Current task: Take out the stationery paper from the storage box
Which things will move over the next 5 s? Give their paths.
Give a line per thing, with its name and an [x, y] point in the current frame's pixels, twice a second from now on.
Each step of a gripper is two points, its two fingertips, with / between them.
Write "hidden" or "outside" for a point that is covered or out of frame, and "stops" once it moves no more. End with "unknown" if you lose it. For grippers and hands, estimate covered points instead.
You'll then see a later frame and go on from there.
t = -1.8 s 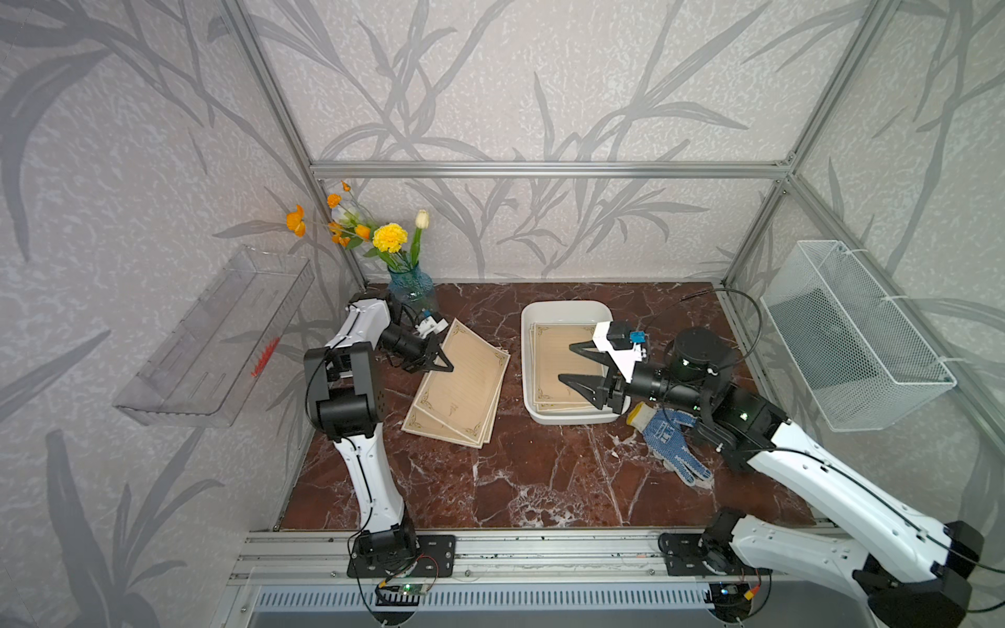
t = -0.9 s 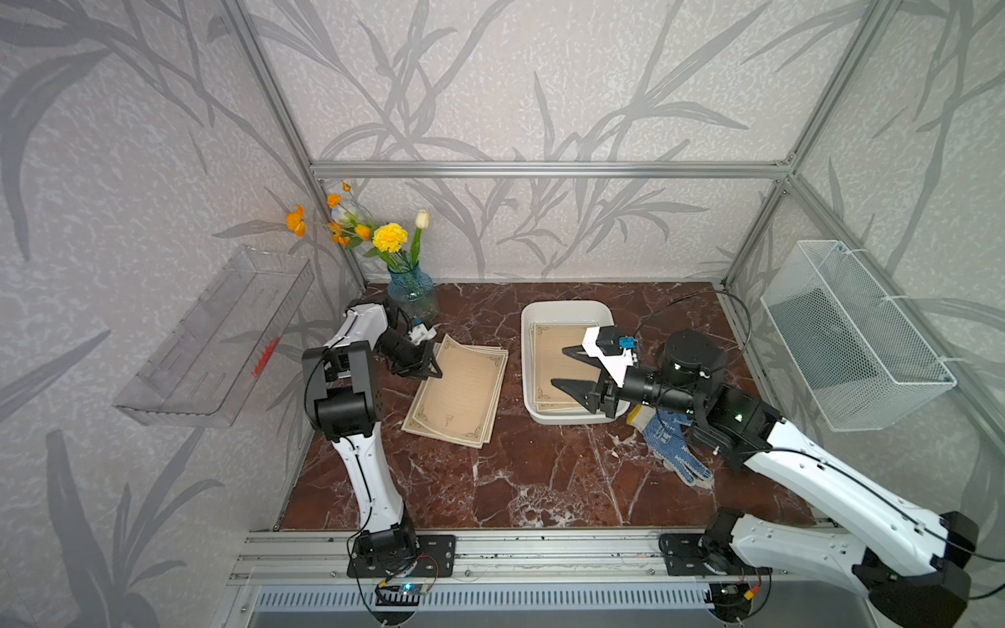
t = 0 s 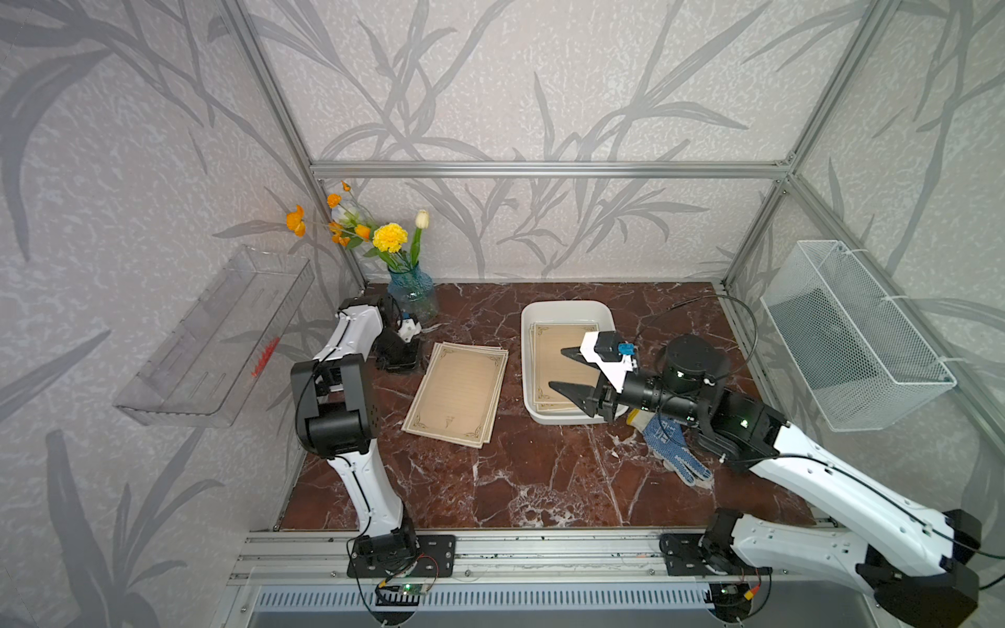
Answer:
robot's left gripper: [412, 374]/[424, 373] [415, 339]/[431, 341] [452, 309]/[472, 317] [461, 317]/[486, 336] [488, 328]/[512, 343] [495, 345]/[520, 352] [495, 354]/[520, 359] [494, 356]/[520, 360] [494, 360]/[521, 364] [497, 363]/[523, 366] [502, 365]/[528, 367]
robot's right gripper: [550, 384]/[561, 354] [561, 334]/[582, 312] [597, 318]/[625, 307] [592, 334]/[618, 325] [605, 348]/[625, 344] [592, 362]/[612, 358] [587, 365]/[607, 361] stops

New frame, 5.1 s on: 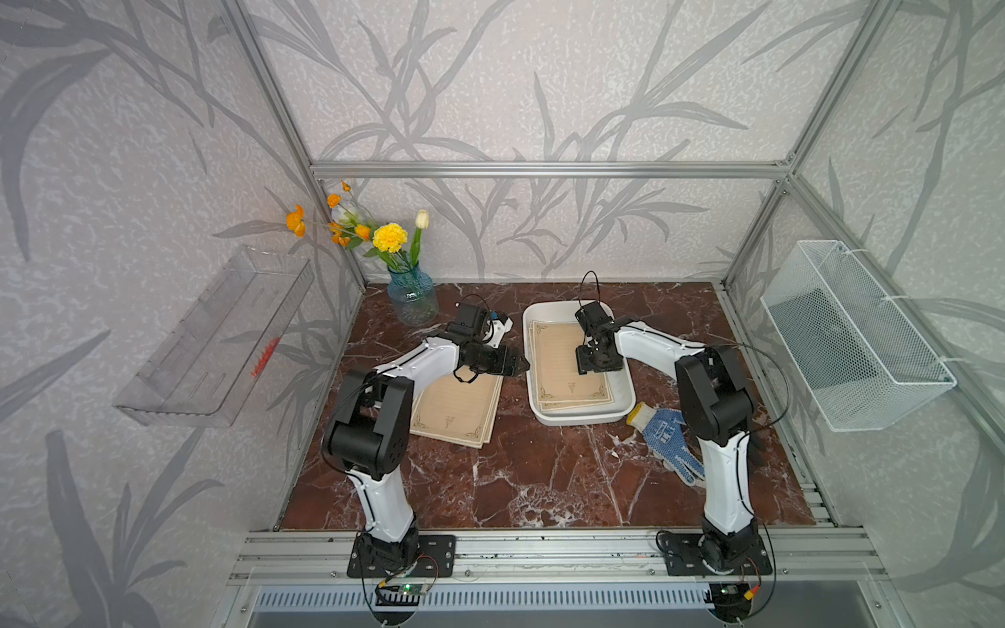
robot's left gripper: [503, 366]/[528, 368] [504, 366]/[529, 368] [506, 366]/[531, 368] [517, 349]/[532, 347] [518, 357]/[530, 354] stops
robot's right gripper: [582, 368]/[605, 366] [583, 368]/[603, 366] [583, 363]/[603, 361] [582, 360]/[608, 360] [581, 360]/[608, 362] [578, 357]/[602, 361] [578, 357]/[602, 362] [578, 352]/[601, 357] [574, 348]/[593, 353] [576, 355]/[591, 360] [579, 358]/[580, 358]

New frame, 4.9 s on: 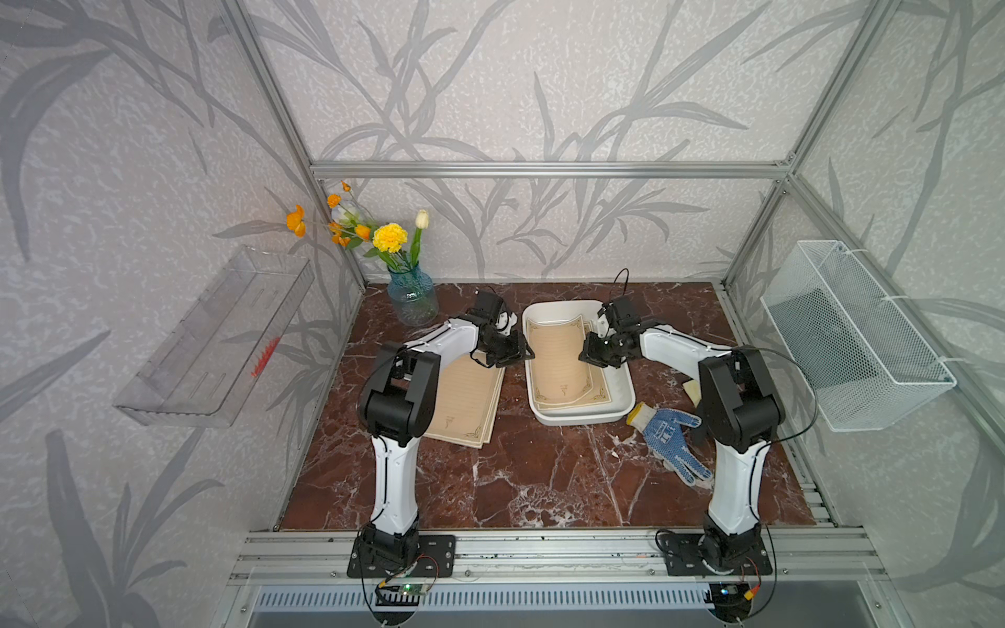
tan stationery sheet: [564, 361] [573, 342] [587, 309] [586, 301] [586, 295] [582, 296] [584, 286] [574, 290] [565, 299] [515, 316] [483, 357]
robot's left gripper: [520, 361]/[534, 356] [513, 332]/[533, 329] [498, 297]/[524, 302] [513, 285]/[532, 305] [519, 286]/[529, 312] [519, 292]/[521, 305] [528, 305]/[530, 315] [532, 314]/[532, 315] [523, 314]/[523, 315] [481, 327]/[481, 327] [470, 356]/[470, 356]
robot's right gripper: [579, 358]/[582, 359] [588, 337]/[589, 337] [600, 316]/[601, 315] [628, 306]/[628, 305] [635, 313]/[636, 311] [625, 311]/[625, 310] [627, 301]/[627, 300] [621, 314]/[621, 313] [618, 321]/[628, 291] [614, 319]/[626, 292] [607, 322]/[618, 294]

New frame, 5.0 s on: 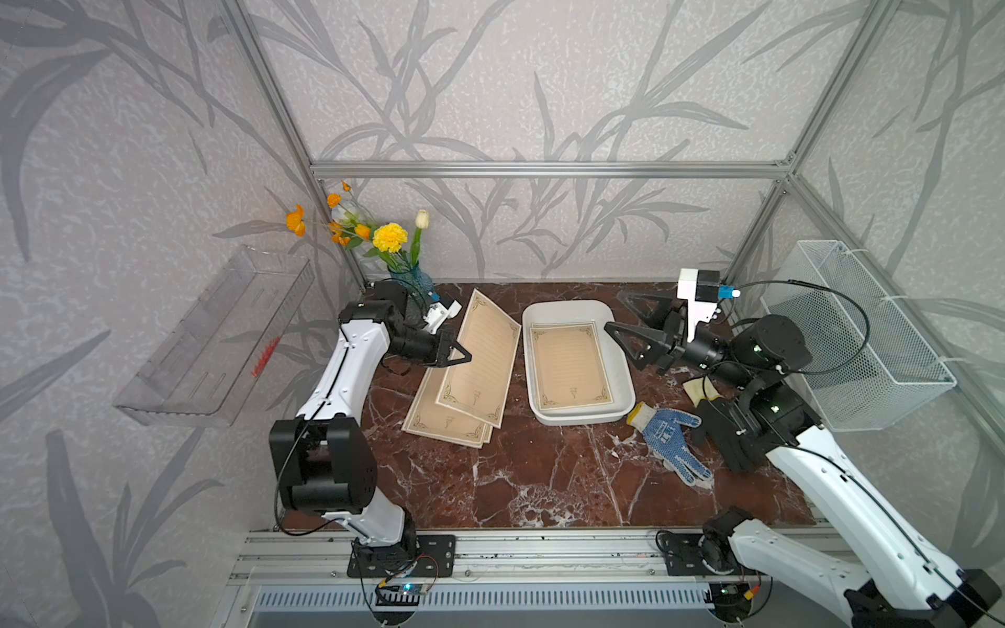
tan stationery sheet: [480, 360] [470, 381] [467, 383] [462, 383] [460, 386] [458, 390] stops
robot's left gripper: [469, 358]/[470, 358] [465, 379]/[466, 379] [457, 371]/[458, 371] [453, 374]/[454, 374] [444, 378]/[444, 378] [434, 390]/[438, 389] [407, 393]/[418, 390] [382, 358]/[398, 357] [453, 331]/[477, 337] [504, 345]/[524, 344] [507, 357]/[526, 355]
robot's right gripper: [607, 323]/[618, 295] [604, 329]/[615, 299] [600, 326]/[611, 298] [596, 326]/[607, 298] [595, 328]/[606, 300] [593, 330]/[604, 301] [591, 321]/[607, 298] [596, 332]/[619, 325] [595, 353]/[617, 347] [598, 373]/[615, 372] [596, 384]/[613, 383]

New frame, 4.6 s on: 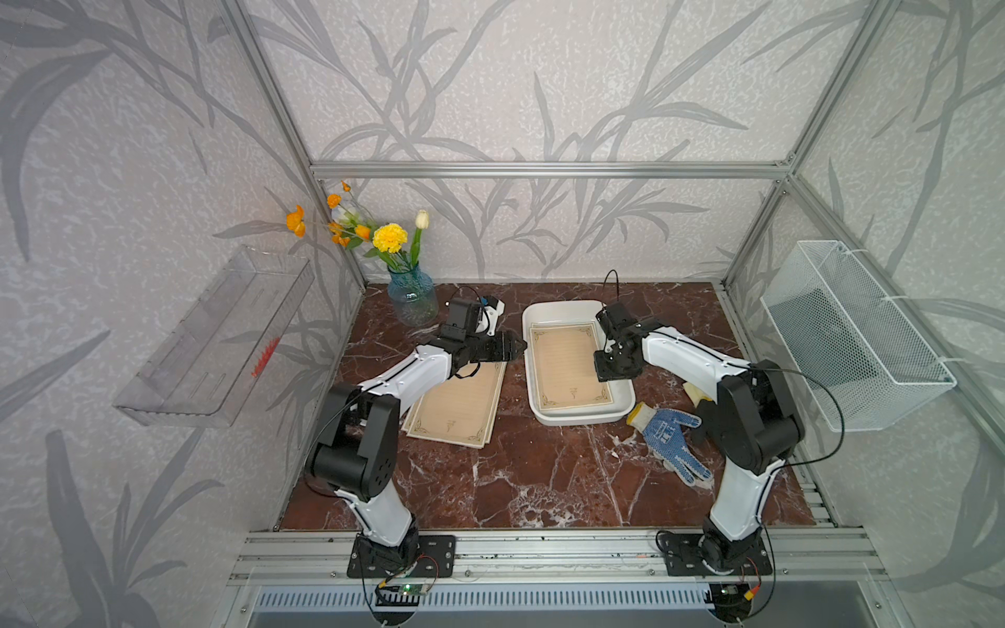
tan stationery sheet: [568, 366] [568, 366] [568, 366] [568, 366] [568, 366] [567, 364] [564, 363] [561, 361] [559, 360] [559, 360] [561, 341]
robot's right gripper: [598, 376]/[615, 374] [596, 385]/[613, 384] [595, 384]/[610, 383] [594, 377]/[604, 377] [587, 368]/[596, 369] [596, 378]/[605, 380] [593, 377]/[599, 379] [589, 373]/[594, 376] [581, 368]/[585, 371] [580, 374]/[583, 377] [585, 357]/[586, 357]

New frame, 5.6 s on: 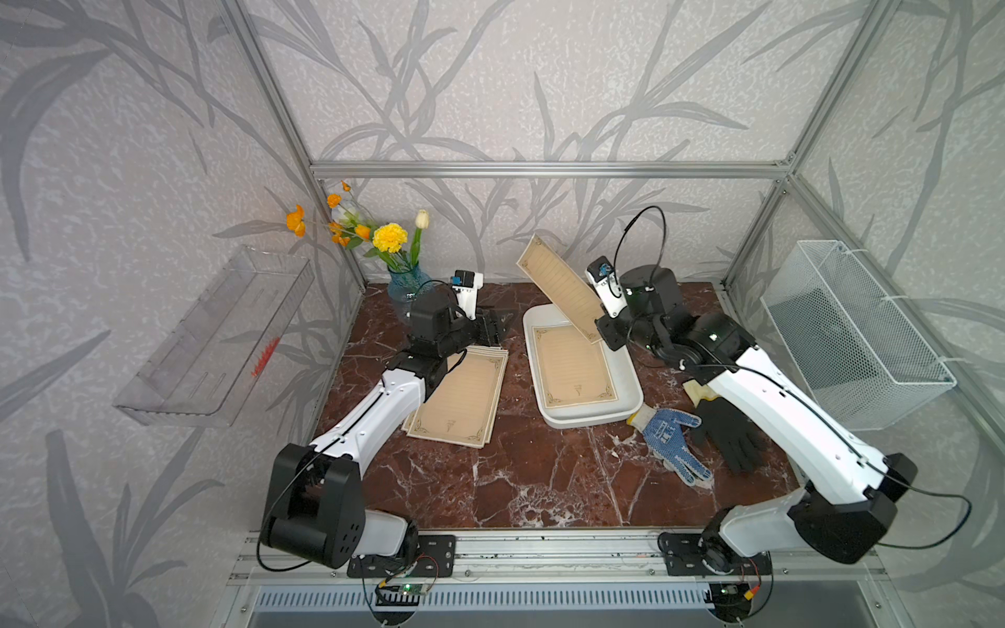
tan stationery sheet: [565, 287] [578, 281] [619, 303] [648, 321] [628, 317] [600, 292] [570, 282] [526, 312] [484, 356] [462, 374] [465, 379]
robot's left gripper: [496, 308]/[516, 312] [517, 274]/[528, 289] [522, 279]/[527, 302] [516, 310]/[528, 344] [537, 313]/[545, 345] [542, 317]/[544, 326] [538, 308]/[538, 309] [483, 310]/[483, 310] [461, 357]/[461, 356] [458, 365]/[458, 365] [455, 364]/[456, 363]
robot's right gripper: [604, 306]/[605, 305] [645, 282]/[646, 282] [636, 284]/[636, 284] [652, 264]/[652, 264] [643, 279]/[643, 279] [632, 297]/[632, 297] [631, 308]/[637, 301] [624, 305]/[632, 298] [617, 309]/[628, 304] [617, 314]/[629, 311] [614, 315]/[626, 313]

